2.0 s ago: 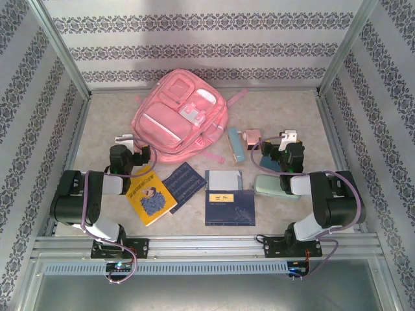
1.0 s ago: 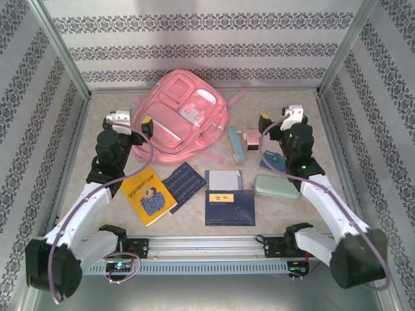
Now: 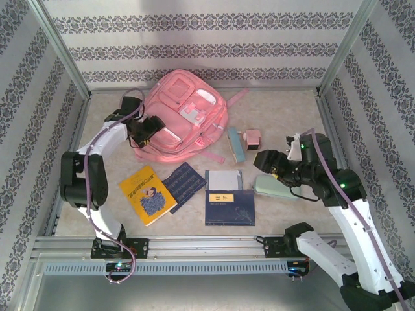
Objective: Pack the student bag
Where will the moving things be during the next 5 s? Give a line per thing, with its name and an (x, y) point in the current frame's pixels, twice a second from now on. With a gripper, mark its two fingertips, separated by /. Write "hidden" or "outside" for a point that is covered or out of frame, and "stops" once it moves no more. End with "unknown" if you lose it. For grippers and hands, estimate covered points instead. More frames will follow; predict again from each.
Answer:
pink backpack: (180, 117) (182, 116) (182, 117) (179, 120) (178, 123) (179, 129) (184, 135) (184, 138) (178, 138) stops
robot's left gripper: (149, 140)/(162, 128) (156, 138)/(163, 131) (156, 129)/(157, 128) (156, 114)/(156, 113) (162, 121)/(162, 120) (164, 129)/(164, 128) (168, 129)/(168, 128) (176, 141)/(176, 140) (199, 150)/(204, 141) (159, 136)/(169, 125) (152, 156)/(165, 144)
robot's right gripper: (255, 161)/(269, 170) (254, 160)/(263, 168) (255, 160)/(265, 168) (238, 147)/(249, 156) (215, 136)/(231, 147) (195, 133)/(212, 136) (215, 141)/(230, 147) (211, 148)/(219, 152) (207, 120)/(221, 126) (220, 122)/(237, 128) (228, 152)/(245, 160)

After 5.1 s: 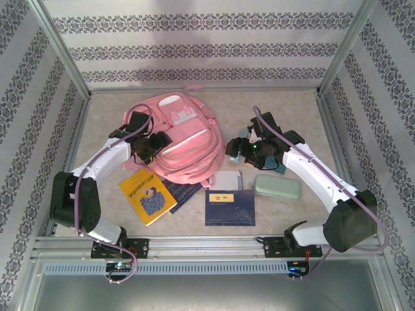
pink backpack: (176, 137) (189, 134) (189, 133) (187, 133) (186, 133) (186, 131) (185, 126) stops
robot's left gripper: (156, 156)/(169, 144) (169, 146)/(184, 137) (145, 150)/(163, 141) (136, 162)/(156, 153) (136, 166)/(155, 158) (141, 159)/(160, 158) (157, 153)/(170, 156) (156, 145)/(168, 146) (164, 140)/(172, 140) (162, 138)/(164, 139) (161, 141)/(161, 141)
robot's right gripper: (228, 153)/(245, 161) (218, 153)/(235, 155) (188, 144)/(206, 136) (178, 152)/(194, 140) (184, 151)/(184, 150) (185, 136)/(186, 135) (185, 125)/(186, 125) (188, 117)/(189, 117) stops

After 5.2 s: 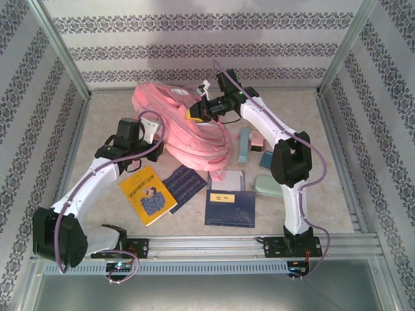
pink backpack: (184, 126) (182, 128) (181, 131) (180, 134) (180, 137) (180, 140) (179, 143) stops
robot's left gripper: (162, 146)/(163, 146) (169, 157)/(169, 157) (177, 167)/(177, 167) (185, 174)/(185, 174) (191, 178)/(192, 178) (190, 185)/(190, 185) (185, 182)/(185, 182) (180, 170)/(180, 170) (180, 174)/(180, 174) (187, 173)/(187, 173) (199, 174)/(201, 174)
robot's right gripper: (188, 117)/(189, 117) (181, 121)/(182, 122) (177, 123)/(178, 123) (170, 128)/(171, 128) (166, 130)/(168, 132) (186, 113)/(198, 121) (221, 139)/(234, 148) (215, 150)/(225, 161) (217, 151)/(217, 152) stops

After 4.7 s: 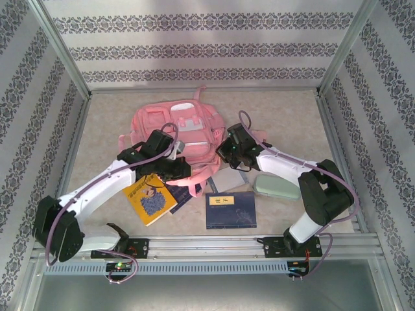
robot's left gripper: (190, 174)/(191, 174) (202, 178)/(205, 176) (204, 173)/(214, 170) (184, 171)/(195, 170) (173, 175)/(184, 174) (170, 176)/(181, 175) (168, 178)/(179, 176) (166, 182)/(176, 179) (159, 183)/(173, 175) (161, 184)/(167, 173) (164, 175)/(164, 174)
robot's right gripper: (218, 153)/(218, 154) (218, 155)/(218, 155) (220, 151)/(228, 158) (205, 168)/(213, 166) (211, 179)/(214, 167) (212, 179)/(212, 169) (205, 177)/(204, 169) (206, 180)/(205, 173) (205, 177)/(205, 176) (205, 179)/(205, 178) (209, 182)/(209, 177)

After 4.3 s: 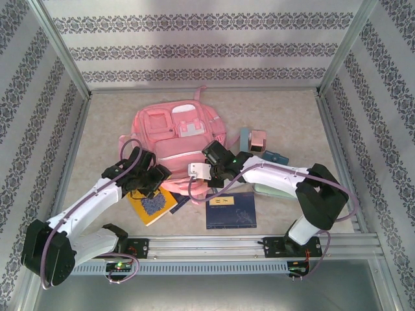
pink backpack: (179, 146) (181, 146) (183, 145) (185, 145) (185, 145) (185, 145) (185, 145) (185, 145) (185, 144) (190, 141) (193, 138)
robot's left gripper: (159, 189)/(169, 177) (164, 177)/(165, 175) (162, 170)/(162, 170) (162, 170)/(162, 170) (162, 170)/(162, 170) (162, 171)/(162, 170) (162, 171)/(162, 171) (161, 171)/(161, 171) (160, 168)/(161, 168) (170, 144)/(170, 144) (172, 146)/(172, 146)
robot's right gripper: (205, 177)/(205, 177) (206, 179)/(206, 179) (214, 182)/(214, 178) (210, 183)/(210, 178) (207, 182)/(207, 177) (205, 181)/(205, 175) (203, 183)/(203, 176) (200, 180)/(200, 179) (215, 176)/(215, 175) (219, 162)/(224, 160) (219, 165)/(225, 166)

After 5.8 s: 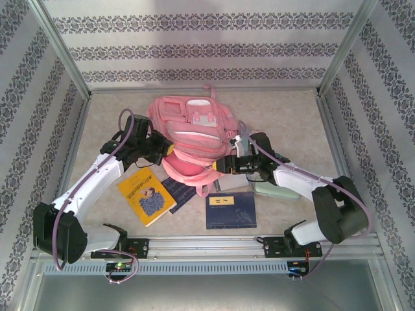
robot's left gripper: (173, 147)/(173, 146) (172, 150)/(172, 150) (173, 151)/(173, 150) (173, 151)/(173, 151) (172, 151)/(172, 151) (169, 152)/(170, 152) (168, 150)/(168, 150) (169, 145)/(169, 145) (174, 142)/(174, 142) (175, 141)/(175, 141) (170, 133)/(185, 131)
robot's right gripper: (213, 166)/(218, 166) (210, 167)/(214, 167) (209, 170)/(212, 170) (207, 172)/(210, 173) (210, 169)/(210, 169) (224, 165)/(224, 164) (237, 149)/(238, 150) (240, 137)/(246, 138) (222, 150)/(231, 162) (213, 143)/(215, 147) (213, 124)/(214, 125)

